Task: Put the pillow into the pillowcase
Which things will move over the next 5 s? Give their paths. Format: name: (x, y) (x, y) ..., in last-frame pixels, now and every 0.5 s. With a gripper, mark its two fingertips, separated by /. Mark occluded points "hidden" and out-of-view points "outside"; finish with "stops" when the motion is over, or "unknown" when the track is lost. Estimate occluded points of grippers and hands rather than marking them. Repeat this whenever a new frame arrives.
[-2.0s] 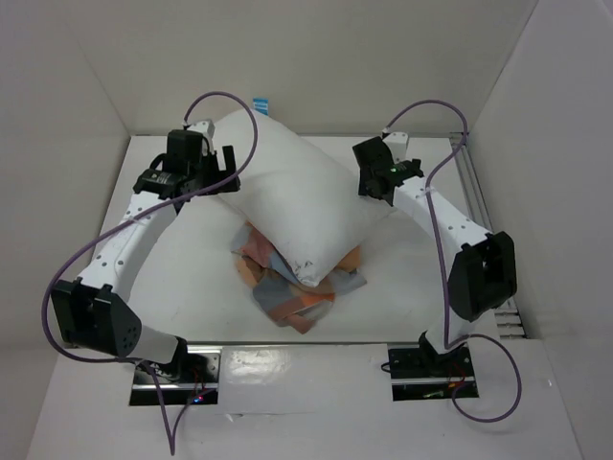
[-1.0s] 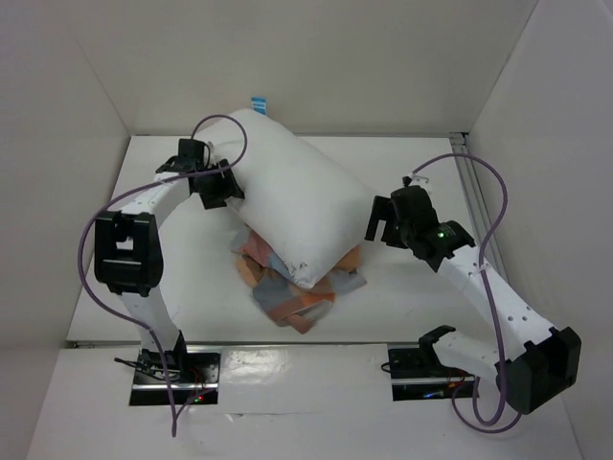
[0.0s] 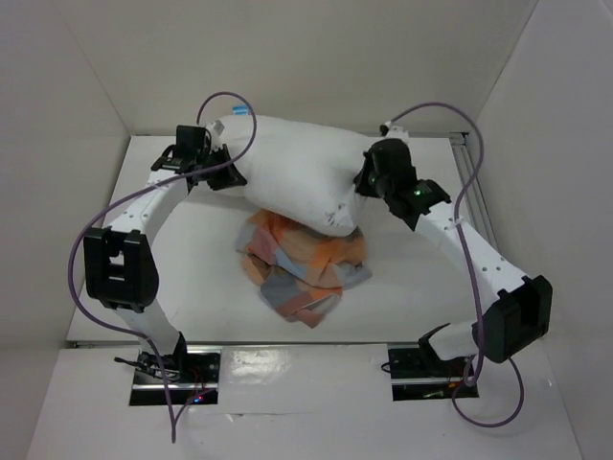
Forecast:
white pillow: (297, 171) (317, 166) (327, 173) (329, 172) (330, 171) (359, 177) stops
orange and grey checked pillowcase: (302, 262) (305, 260) (310, 262) (308, 245) (306, 226) (236, 210) (182, 188) (221, 195) (224, 198) (227, 202) (221, 223)
robot's left gripper: (245, 183)/(245, 183) (245, 188)/(271, 185) (231, 270)/(256, 267) (278, 290)/(289, 289) (277, 216)/(277, 216) (161, 113)/(161, 113) (172, 100)/(172, 100) (203, 114)/(203, 114) (221, 120)/(221, 120) (217, 127)/(232, 123) (199, 166)/(225, 157)
robot's right gripper: (359, 180)/(359, 180) (408, 165)/(436, 178) (398, 138)/(433, 149) (332, 156)/(365, 153) (340, 154)/(340, 154) (388, 177)/(388, 177) (270, 174)/(300, 166) (219, 174)/(246, 158) (217, 167)/(222, 164) (303, 134)/(303, 134) (297, 149)/(324, 145)

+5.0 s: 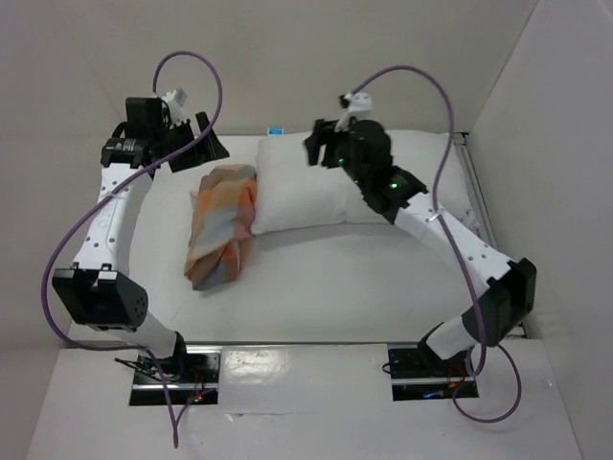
orange and grey checked pillowcase: (221, 223) (222, 222) (224, 220) (235, 210) (257, 215) (257, 217) (257, 216) (257, 212) (257, 211) (258, 211) (228, 184)
robot's left gripper: (201, 162)/(227, 153) (182, 250)/(213, 237) (204, 246)/(204, 246) (286, 146)/(286, 146) (271, 150)/(286, 144) (198, 206)/(217, 190) (217, 198)/(228, 189) (228, 188)/(228, 188) (206, 183)/(227, 170) (222, 209)/(229, 204) (192, 147)/(192, 147)
robot's right gripper: (307, 140)/(332, 138) (291, 192)/(322, 184) (301, 195)/(331, 188) (353, 163)/(385, 166) (350, 172)/(381, 173) (281, 225)/(312, 211) (303, 204)/(303, 204) (335, 174)/(335, 174) (337, 174)/(337, 174) (338, 174)/(338, 174) (314, 122)/(314, 122)

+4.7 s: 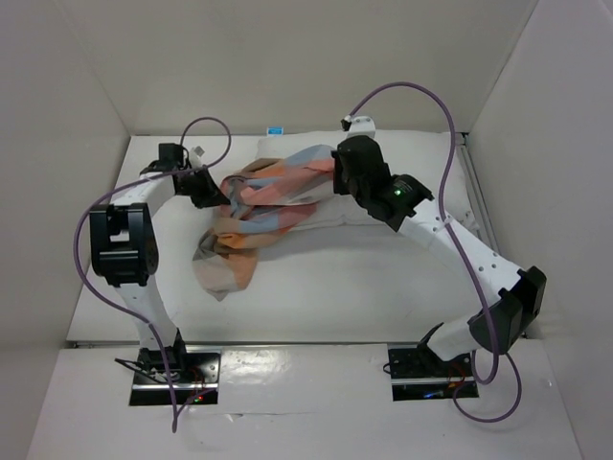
orange and grey checked pillowcase: (259, 211) (214, 172) (189, 162) (195, 180) (226, 190) (252, 182) (249, 184) stops
robot's left gripper: (228, 203)/(228, 203) (158, 100)/(158, 100) (39, 55)/(39, 55) (181, 160)/(181, 160) (176, 210)/(202, 200) (254, 174)/(276, 175) (281, 168)/(309, 171) (288, 165)/(295, 165) (277, 151)/(277, 151) (262, 138)/(262, 138) (255, 172)/(281, 175)
robot's right gripper: (340, 173)/(340, 173) (290, 90)/(290, 90) (267, 65)/(267, 65) (290, 118)/(290, 118) (327, 107)/(327, 107) (332, 112)/(332, 112) (332, 115)/(332, 115) (336, 120)/(336, 120) (331, 124)/(331, 124) (327, 134)/(327, 134) (327, 115)/(327, 115)

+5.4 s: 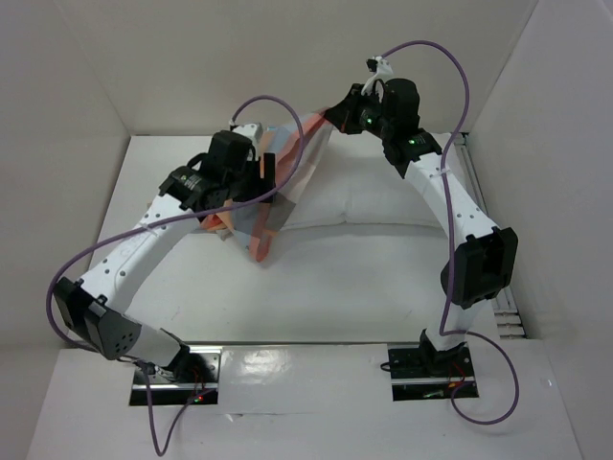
white pillow: (362, 179) (362, 179) (362, 179) (362, 179) (364, 179) (394, 175) (382, 170) (371, 189) (363, 205) (353, 214) (333, 226)
orange and grey checked pillowcase: (249, 186) (249, 186) (244, 172) (233, 157) (227, 163) (229, 164) (224, 179) (221, 186) (213, 192) (212, 191) (208, 190)
robot's left gripper: (248, 189)/(275, 191) (251, 193)/(263, 192) (243, 179)/(243, 179) (190, 79)/(190, 79) (186, 97)/(186, 97) (190, 100)/(190, 100) (201, 107)/(201, 107) (220, 122)/(220, 122) (222, 148)/(222, 148) (206, 147)/(206, 147) (209, 154)/(209, 154)
robot's right gripper: (325, 113)/(325, 113) (327, 113)/(327, 113) (329, 113)/(329, 113) (317, 133)/(344, 132) (306, 171)/(334, 160) (357, 156)/(357, 156) (384, 140)/(384, 140) (365, 161)/(365, 161) (346, 187)/(346, 187) (321, 196)/(321, 196) (286, 213)/(286, 213)

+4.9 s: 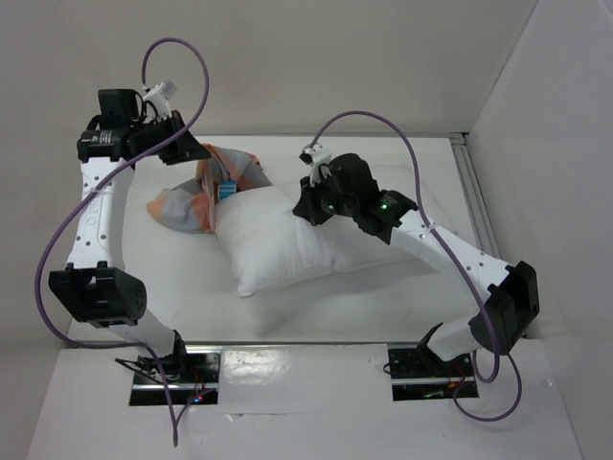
white pillow: (335, 228) (324, 217) (362, 185) (368, 184) (380, 181) (383, 178) (386, 176) (388, 174) (388, 173) (382, 175) (378, 178)
orange and grey checked pillowcase: (209, 190) (205, 191) (217, 186) (221, 187) (237, 184) (236, 182) (236, 179) (238, 176) (237, 177) (232, 181) (228, 184)
robot's left gripper: (209, 154)/(209, 154) (210, 157)/(210, 157) (223, 159)/(223, 159) (274, 168)/(274, 168) (248, 168)/(261, 166) (266, 236)/(279, 232) (275, 227)/(294, 223) (279, 214)/(293, 213) (267, 207)/(267, 207) (275, 205)/(275, 205) (273, 213)/(273, 213)
robot's right gripper: (294, 210)/(294, 210) (288, 192)/(288, 192) (334, 160)/(334, 160) (314, 176)/(314, 176) (344, 162)/(344, 162) (348, 152)/(348, 152) (348, 151)/(348, 151) (351, 148)/(351, 148) (352, 148)/(352, 148) (342, 154)/(342, 154) (316, 160)/(350, 159)

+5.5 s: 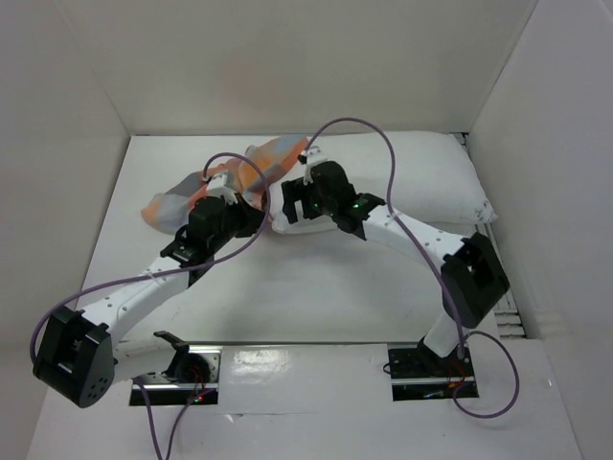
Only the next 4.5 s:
white pillow: (377, 181) (378, 176) (376, 165) (364, 174) (363, 176) stops
orange and grey checked pillowcase: (225, 186) (224, 184) (223, 183) (224, 185) (230, 184) (230, 184) (230, 183) (235, 182) (238, 186) (239, 186)
robot's left gripper: (264, 213)/(264, 213) (260, 213)/(260, 213) (264, 214)/(264, 214) (250, 192)/(264, 191) (245, 190)/(267, 184) (251, 182)/(266, 178) (263, 175)/(263, 175) (291, 161)/(291, 161) (295, 170)/(295, 170) (308, 167)/(308, 167)
robot's right gripper: (285, 208)/(313, 198) (300, 190)/(300, 190) (295, 155)/(295, 155) (285, 178)/(285, 178) (286, 184)/(286, 184) (286, 184)/(286, 184) (285, 184)/(285, 184) (282, 186)/(282, 186) (304, 171)/(334, 172) (349, 163)/(363, 164)

